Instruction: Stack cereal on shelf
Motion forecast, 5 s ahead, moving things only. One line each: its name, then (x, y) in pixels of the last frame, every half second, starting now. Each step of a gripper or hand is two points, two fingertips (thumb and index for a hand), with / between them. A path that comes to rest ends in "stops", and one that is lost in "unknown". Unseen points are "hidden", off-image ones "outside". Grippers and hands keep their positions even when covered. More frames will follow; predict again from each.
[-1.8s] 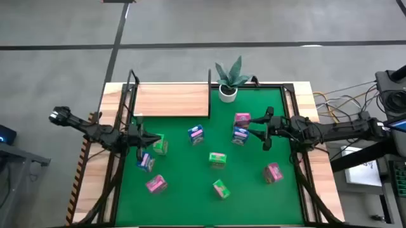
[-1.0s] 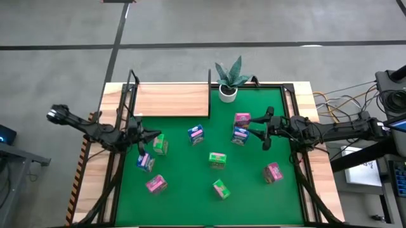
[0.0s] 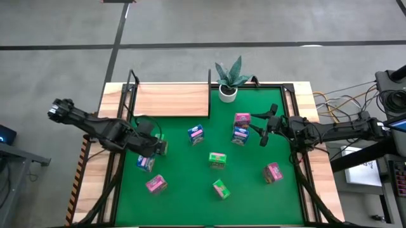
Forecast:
green cereal box: (160, 144) (160, 144) hidden hidden hidden hidden hidden hidden (163, 83) stops
hand on the left: outside outside outside outside outside outside outside outside (124, 225)/(126, 215) (121, 222)/(125, 207) (120, 220)/(125, 204)
robot's left gripper: (159, 143)/(161, 143) (155, 142)/(165, 145) (155, 140)/(165, 143) (155, 139)/(165, 142) (157, 139)/(164, 142) (160, 137)/(166, 140) (173, 120)/(173, 127) (169, 88)/(168, 95) (164, 78)/(163, 84) stops

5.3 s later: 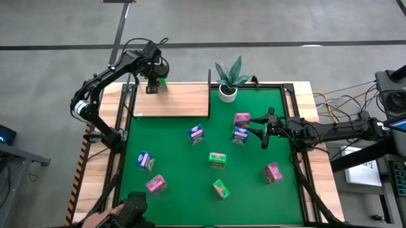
green cereal box: (161, 84) (161, 84) (160, 84) (158, 84) (154, 84) (149, 84) stops
hand on the left: (120, 220)/(124, 204) (119, 220)/(124, 204) (123, 221)/(126, 208) (124, 222)/(125, 210) (124, 222)/(124, 210) (124, 223)/(122, 211) (122, 224)/(121, 212) outside outside outside outside
robot's left gripper: (160, 77)/(160, 84) (159, 74)/(158, 83) (167, 68)/(167, 74) (168, 76)/(169, 77) (164, 77)/(164, 77) (160, 78)/(160, 78) (156, 79)/(156, 79) (155, 80)/(155, 80) (180, 83)/(180, 83) (186, 114)/(186, 114) (182, 130)/(182, 130)
robot's right gripper: (247, 128)/(248, 121) (247, 128)/(248, 121) (247, 128)/(248, 121) (247, 128)/(248, 121) (247, 128)/(248, 121) (247, 128)/(248, 121) (247, 128)/(248, 121) (247, 128)/(248, 121) (247, 128)/(248, 121) (243, 125)/(245, 117) (229, 123)/(231, 114)

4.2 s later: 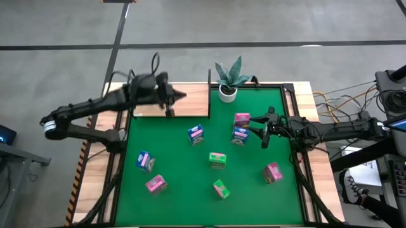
blue cereal box: (196, 134) (196, 134) (196, 134) (196, 134) (196, 134) (196, 134) (196, 134) (196, 134) (197, 135) (196, 134) (191, 125)
robot's left gripper: (186, 95)/(186, 95) (185, 125)/(185, 125) (180, 130)/(180, 130) (179, 121)/(179, 121) (178, 119)/(178, 119) (173, 126)/(173, 126) stops
robot's right gripper: (247, 127)/(248, 120) (238, 123)/(240, 115) (223, 121)/(225, 112) (201, 110)/(203, 101) (201, 125)/(199, 116) (197, 130)/(195, 121) (194, 134)/(192, 123) (196, 137)/(194, 126) (196, 137)/(194, 128) (196, 136)/(195, 128) (189, 126)/(188, 118)

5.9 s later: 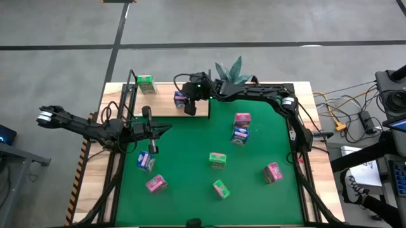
robot's left gripper: (172, 125)/(172, 125) (172, 125)/(172, 125) (182, 127)/(182, 127) (183, 122)/(183, 122) (180, 110)/(180, 110) (177, 98)/(177, 98) (179, 94)/(179, 104) (183, 90)/(183, 100) (184, 89)/(184, 98) (184, 90)/(184, 97) (181, 87)/(181, 93)
robot's right gripper: (178, 99)/(179, 91) (180, 97)/(181, 88) (192, 118)/(192, 110) (206, 138)/(205, 131) (211, 142)/(210, 135) (212, 142)/(210, 135) (213, 143)/(211, 136) stops

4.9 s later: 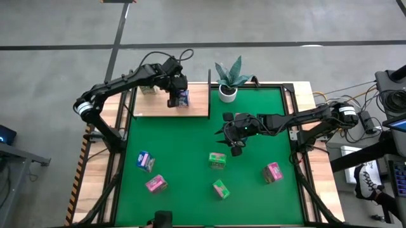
blue cereal box: (181, 98) (175, 87) (172, 83) stops
hand on the left: outside (139, 226)/(141, 215) (132, 223)/(135, 209) (133, 222)/(136, 207) (133, 221)/(137, 206) (131, 224)/(134, 209) outside outside outside outside outside
robot's left gripper: (183, 89)/(182, 95) (174, 77)/(174, 83) (171, 75)/(172, 81) (172, 76)/(172, 82) (172, 75)/(173, 82) (171, 73)/(171, 81) (179, 80)/(180, 89) (186, 105)/(186, 115) (187, 115)/(188, 125) stops
robot's right gripper: (215, 141)/(214, 135) (215, 141)/(214, 135) (215, 141)/(214, 135) (215, 141)/(214, 135) (215, 141)/(214, 135) (215, 141)/(214, 135) (215, 142)/(214, 136) (215, 149)/(214, 142) (234, 138)/(234, 132) (243, 120)/(245, 112) (245, 121)/(246, 111)

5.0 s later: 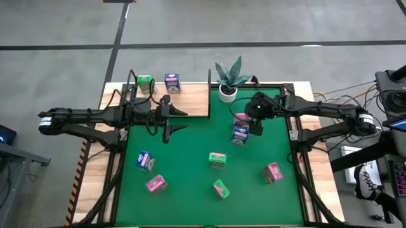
pink cereal box: (242, 121) (242, 121) (242, 121) (239, 117) (228, 106) (206, 104) (193, 103) (192, 100) (195, 100) stops
robot's left gripper: (188, 115)/(188, 125) (189, 114)/(189, 125) (189, 114)/(189, 125) (189, 114)/(189, 125) (189, 111)/(190, 121) (178, 102)/(181, 113) (173, 103)/(176, 114) stops
robot's right gripper: (245, 121)/(246, 111) (242, 122)/(244, 112) (242, 122)/(243, 115) (240, 118)/(241, 111) (231, 104)/(233, 97) (207, 103)/(208, 95) (190, 98)/(190, 91) (188, 98)/(188, 91) (190, 101)/(190, 91) (194, 100)/(194, 90) (198, 104)/(198, 104)

